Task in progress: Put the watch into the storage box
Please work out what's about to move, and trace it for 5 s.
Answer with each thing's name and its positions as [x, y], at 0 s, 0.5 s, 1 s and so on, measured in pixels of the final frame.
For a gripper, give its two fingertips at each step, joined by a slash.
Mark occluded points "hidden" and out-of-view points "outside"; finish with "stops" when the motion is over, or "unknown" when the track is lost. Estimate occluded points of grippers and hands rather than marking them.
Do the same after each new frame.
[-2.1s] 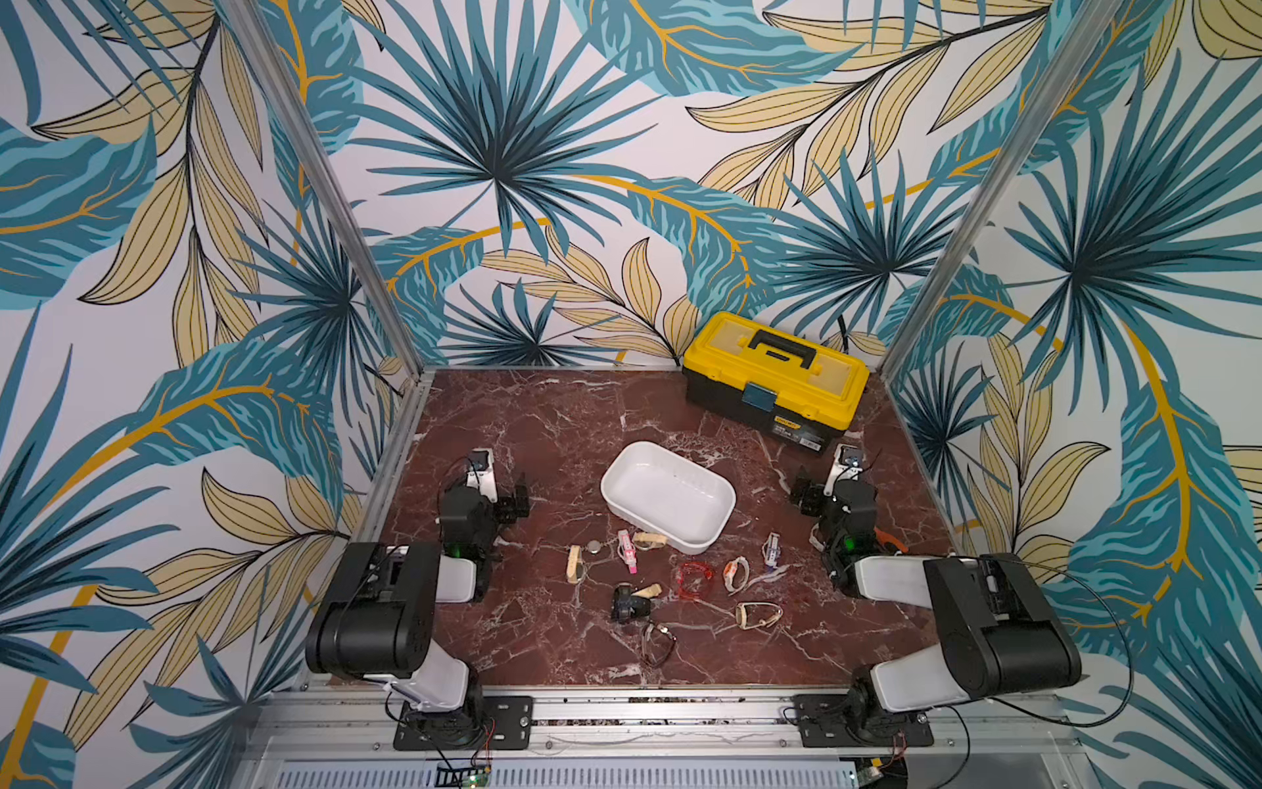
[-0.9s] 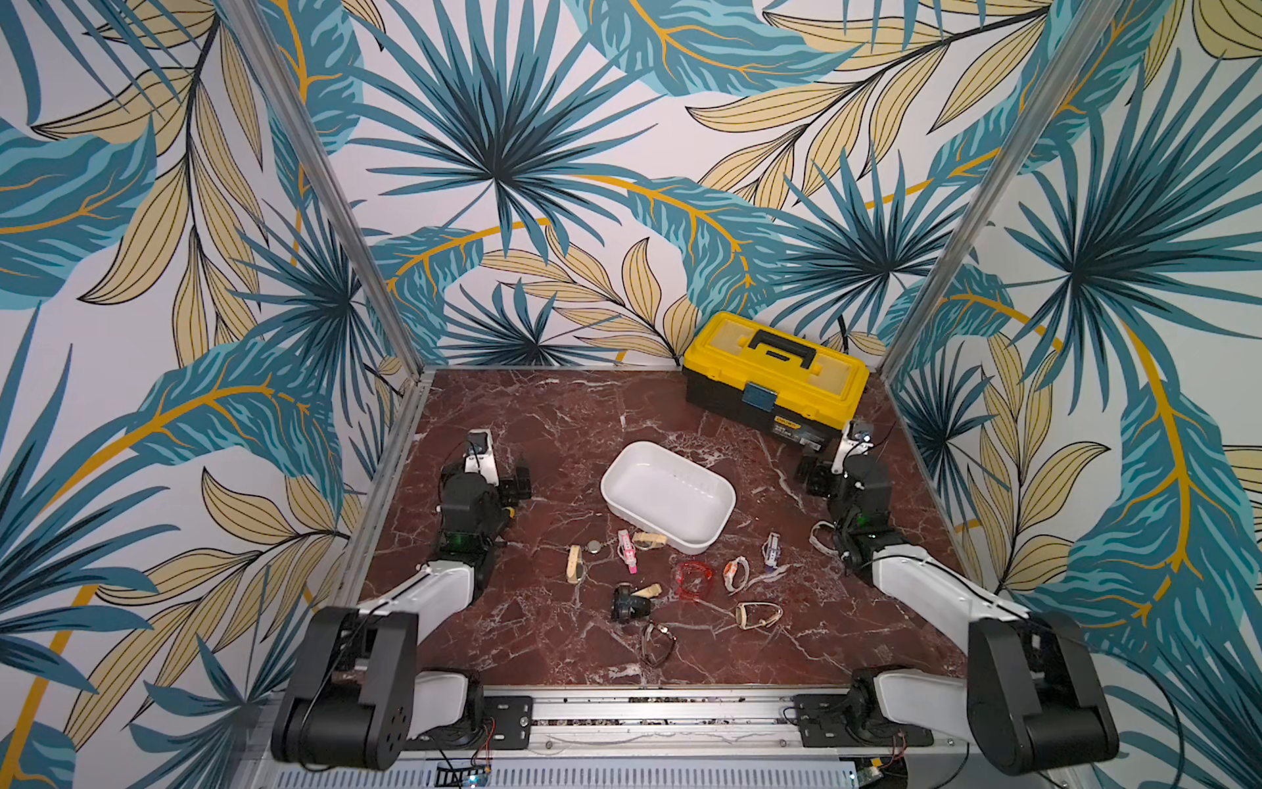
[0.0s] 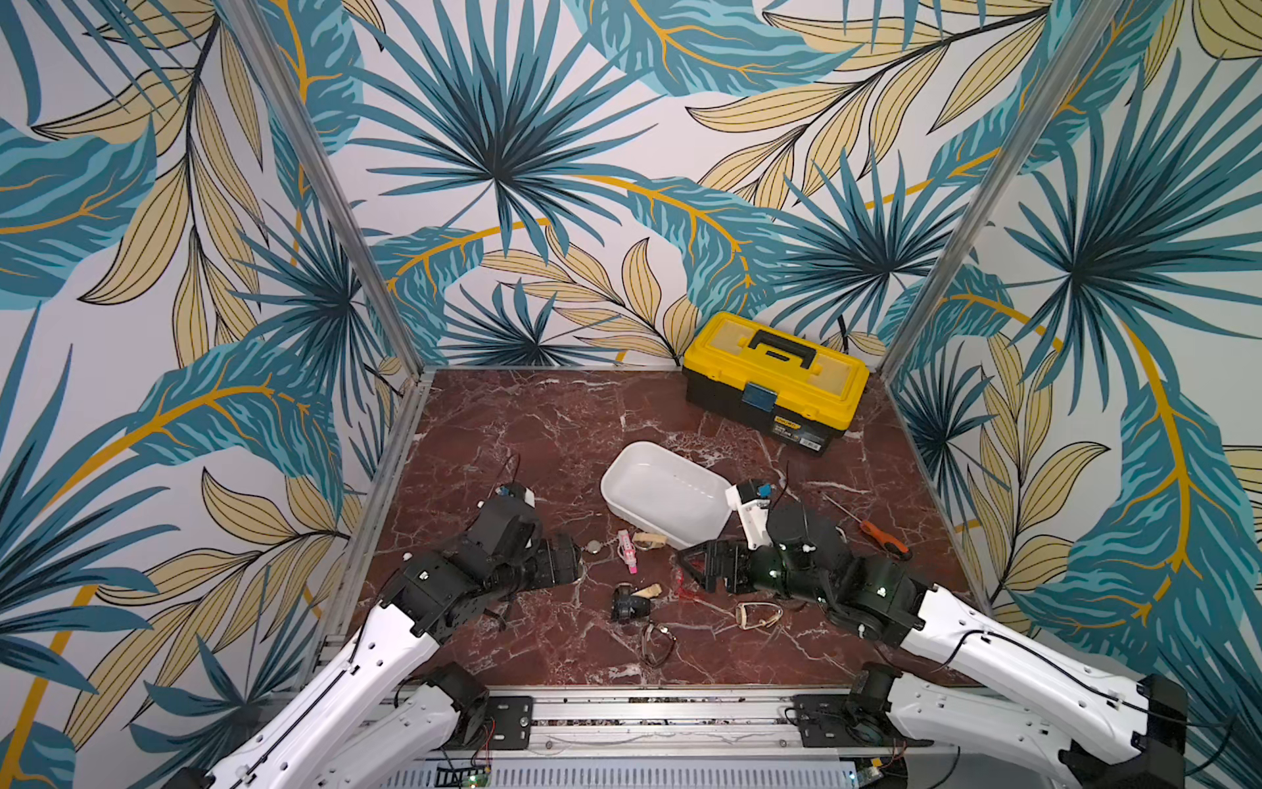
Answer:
beige watch: [576, 564] hidden [576, 564] [576, 564] [580, 556] [610, 527] [672, 504] [687, 502] stops
left gripper: [582, 570]/[580, 546] [562, 582]/[590, 578] [560, 574]/[589, 574] [564, 573]/[586, 573] [576, 563]/[584, 560] [607, 531]/[608, 520] [666, 501]/[670, 493] [681, 499]/[686, 491] [686, 502]/[692, 494] [683, 506]/[692, 496] [670, 498]/[691, 486]
right gripper: [688, 586]/[676, 554] [710, 600]/[692, 564] [728, 602]/[706, 566] [728, 602]/[706, 566] [728, 602]/[706, 566] [730, 601]/[708, 563] [738, 598]/[717, 559] [734, 598]/[713, 559] [727, 595]/[708, 558] [720, 586]/[703, 550] [732, 584]/[712, 547]

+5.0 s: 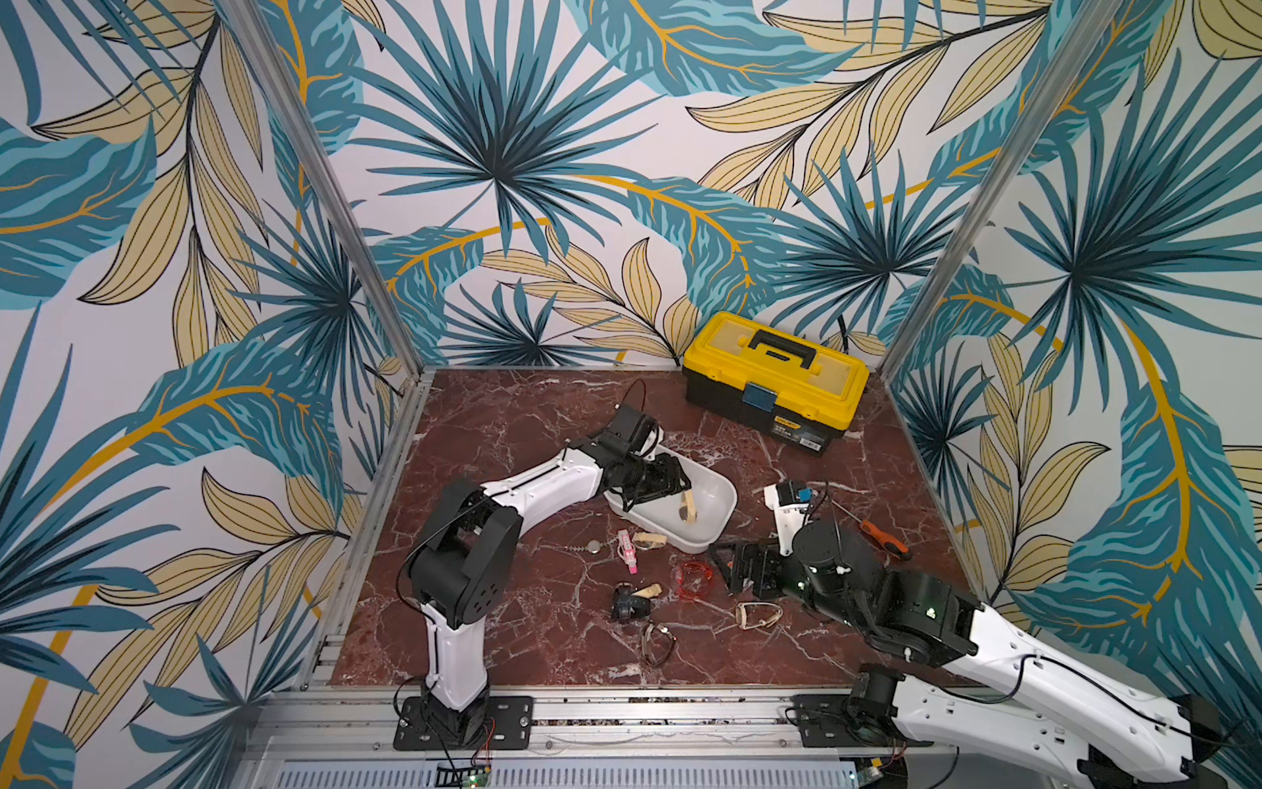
left gripper: [670, 499]/[690, 485] [661, 489]/[706, 491] [667, 492]/[707, 497] [669, 500]/[704, 506] [661, 512]/[689, 518] [649, 517]/[682, 521] [640, 524]/[674, 523] [662, 525]/[686, 517] [688, 525]/[704, 512] [689, 525]/[704, 513] [680, 516]/[693, 509]
right gripper: [730, 584]/[710, 546] [763, 592]/[741, 550] [772, 596]/[754, 557] stops

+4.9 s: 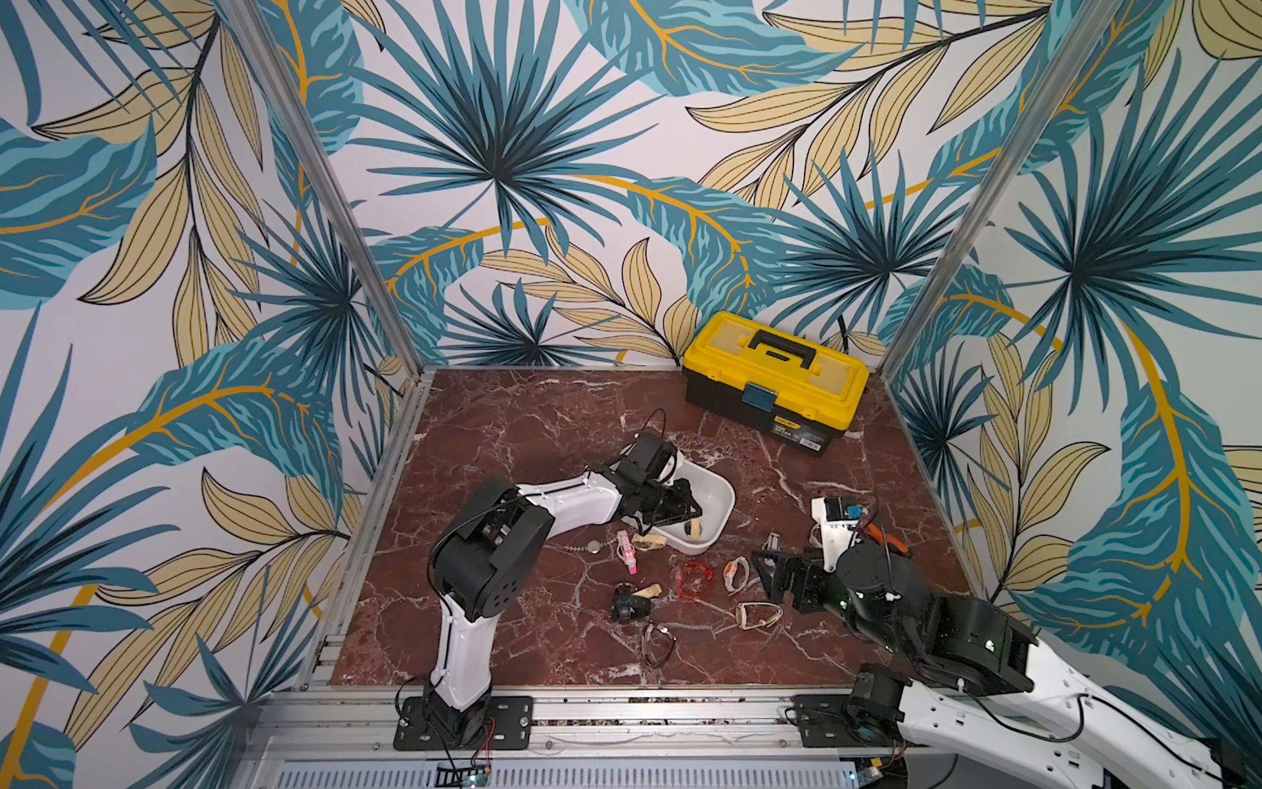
beige watch: [692, 519] [649, 491] stops
left gripper: [690, 521]/[702, 513] [641, 497]/[659, 495] [645, 502]/[667, 505] [643, 507]/[676, 515] [634, 554]/[664, 532] [623, 598]/[647, 560] [631, 617]/[637, 578] [641, 615]/[639, 576] [641, 613]/[639, 568] [643, 613]/[641, 572] [645, 617]/[641, 584]
right gripper: [769, 596]/[751, 554] [769, 596]/[751, 554] [766, 596]/[750, 554] [763, 596]/[747, 556] [750, 610]/[742, 574] [734, 622]/[737, 594] [724, 625]/[765, 627] [726, 623]/[765, 625] [738, 621]/[753, 623] [728, 602]/[741, 604] [684, 527]/[696, 529]

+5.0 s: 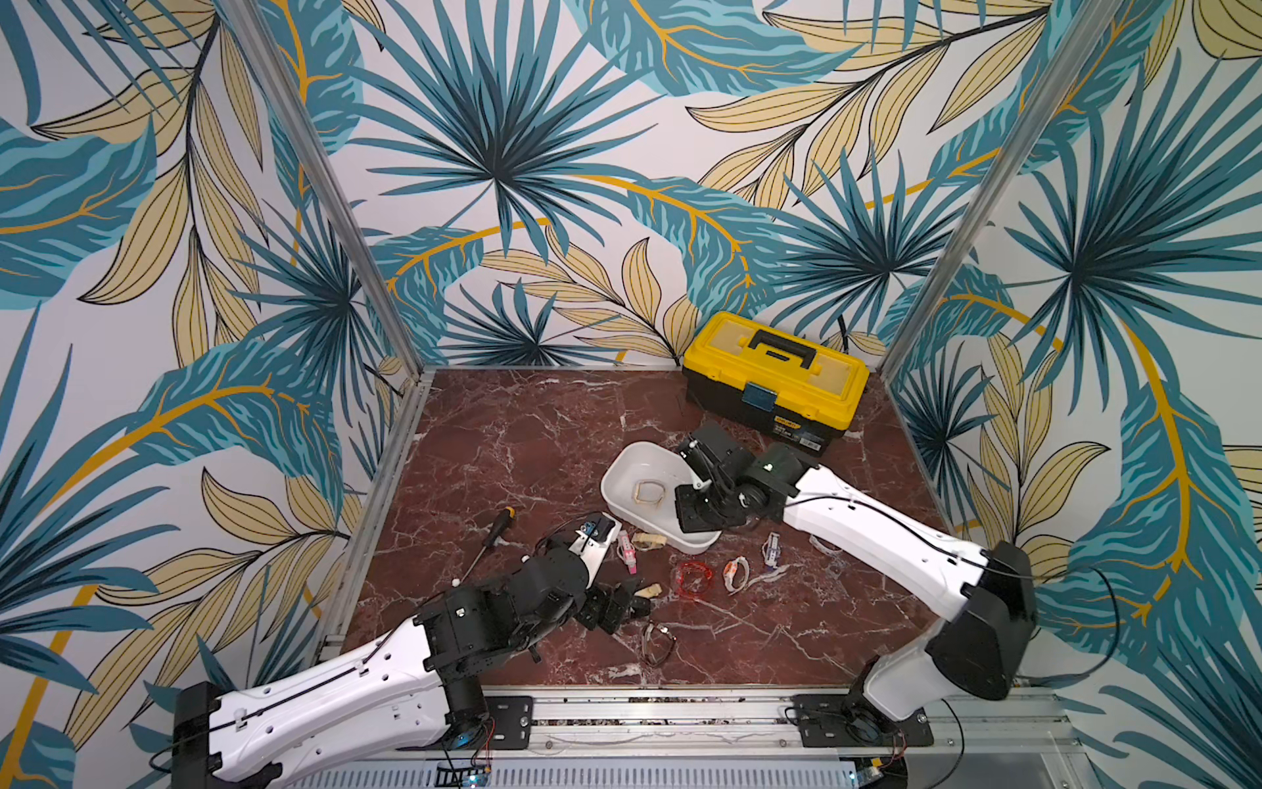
lilac and white watch: [771, 550] [771, 550] [771, 550] [771, 550] [771, 550] [771, 550] [771, 550] [771, 550] [771, 550] [769, 552] [765, 519]
left gripper: [645, 617]/[641, 584] [637, 629]/[651, 598] [635, 628]/[651, 599] [641, 617]/[656, 585] [651, 611]/[672, 576] [653, 633]/[678, 602] [653, 637]/[680, 602] [651, 644]/[680, 605] [651, 645]/[680, 606] [649, 642]/[680, 602] [643, 635]/[672, 590]
right gripper: [684, 527]/[696, 529] [665, 511]/[676, 513] [661, 510]/[682, 510] [671, 505]/[675, 479] [743, 588]/[722, 562] [759, 586]/[753, 558] [767, 564]/[755, 535] [774, 561]/[754, 535] [773, 555]/[753, 535] [768, 551]/[758, 539] [761, 515]/[755, 505]

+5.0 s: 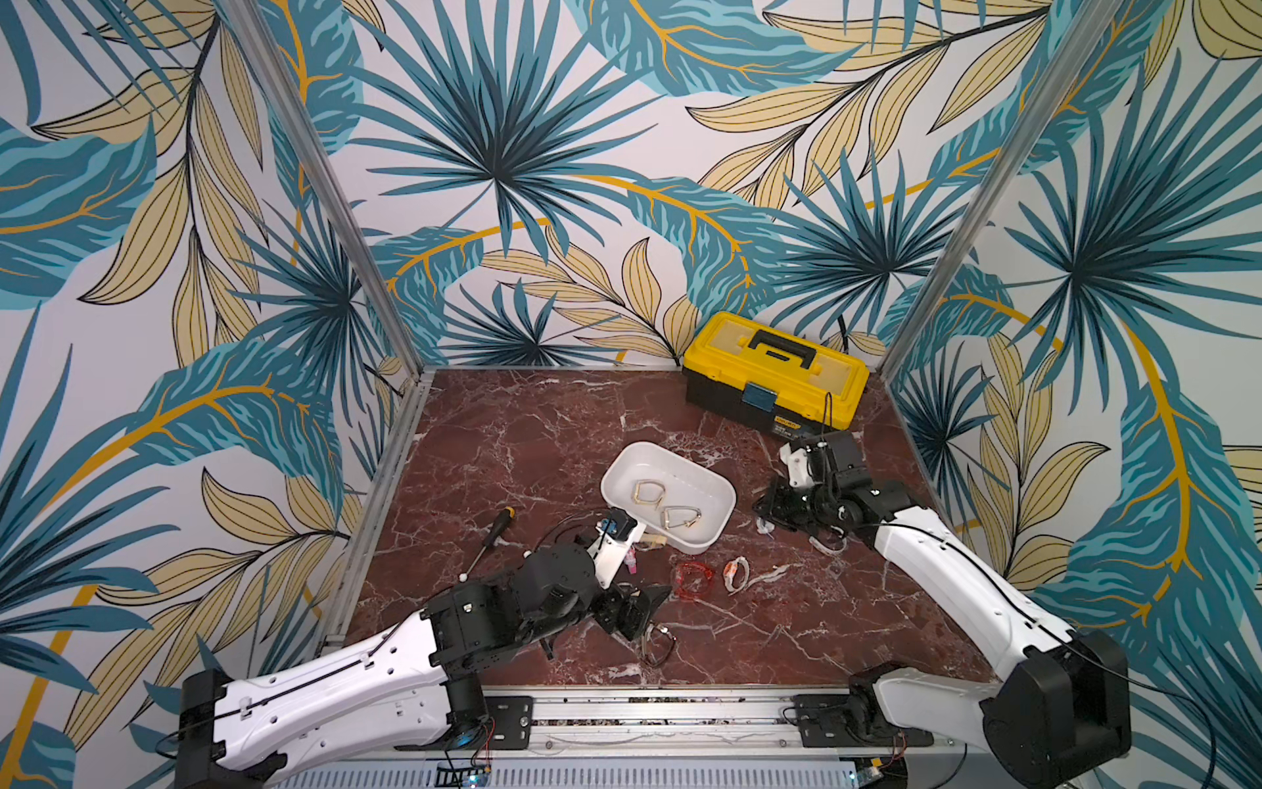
lilac and white watch: [765, 519] [708, 502] [701, 507] [707, 508] [713, 509] hidden hidden hidden hidden hidden hidden
left gripper: [643, 635]/[672, 590] [632, 632]/[663, 585] [630, 631]/[661, 584] [631, 630]/[662, 584] [633, 629]/[662, 584] [672, 627]/[700, 588] [722, 624]/[746, 593] [720, 602]/[751, 604] [724, 584]/[751, 588] stops
right gripper: [761, 515]/[755, 505] [700, 498]/[691, 491] [697, 500]/[684, 494] [706, 498]/[688, 492] [714, 496]/[691, 490] [751, 542]/[726, 523] [796, 602]/[768, 566] [836, 635]/[808, 594] [844, 649]/[810, 604] stops

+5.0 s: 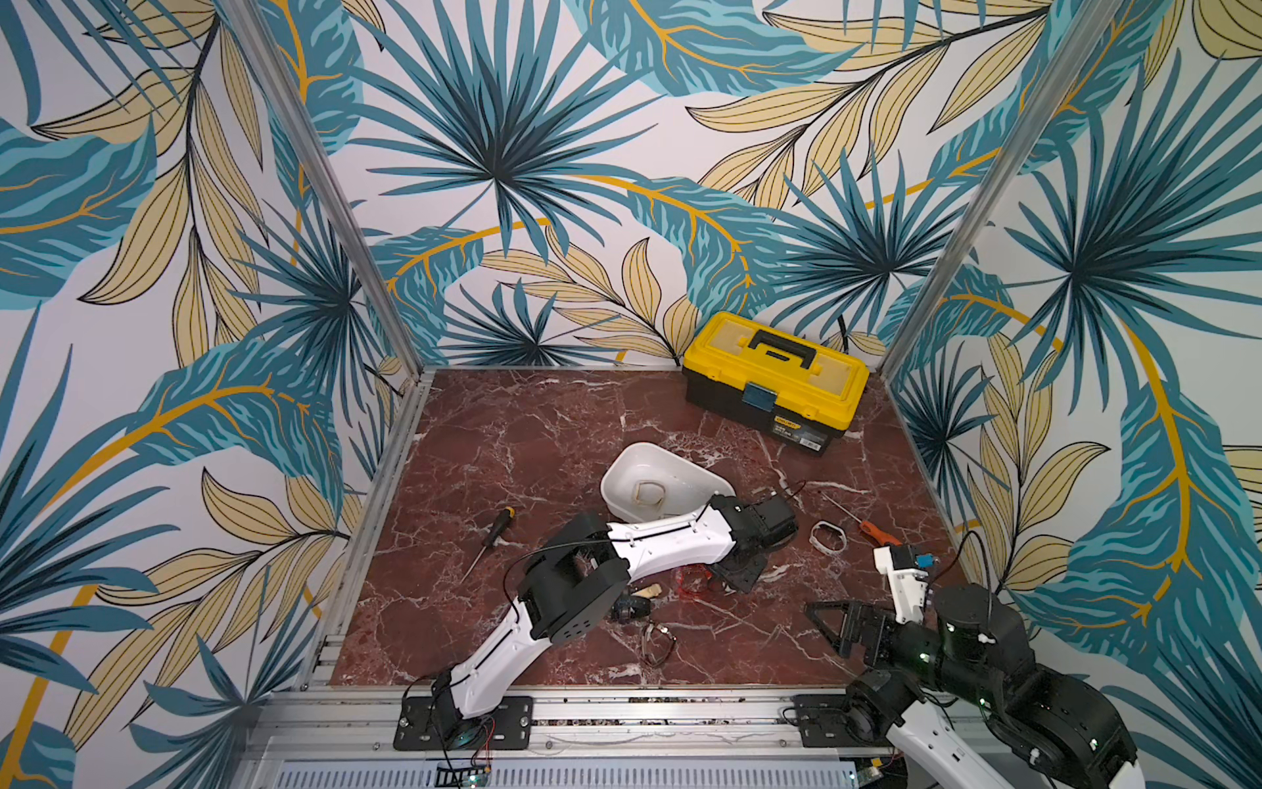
orange and white watch: hidden hidden [735, 576] [735, 576] hidden hidden hidden hidden [722, 556] stops
left gripper: [726, 584]/[747, 588] [728, 581]/[747, 584] [724, 576]/[751, 582] [724, 583]/[751, 588] [724, 585]/[748, 590] [728, 583]/[745, 587] [726, 576]/[740, 579] [721, 566]/[733, 567] [715, 556]/[727, 555] [655, 584]/[682, 551] [619, 604]/[655, 554]
right gripper: [836, 649]/[805, 606] [829, 640]/[798, 598] [826, 634]/[795, 592] [826, 633]/[795, 590] [828, 636]/[798, 593] [829, 637]/[800, 592] [823, 632]/[795, 589] [811, 622]/[785, 584] [799, 613]/[775, 579] [746, 582]/[734, 558] [716, 556]/[706, 540]

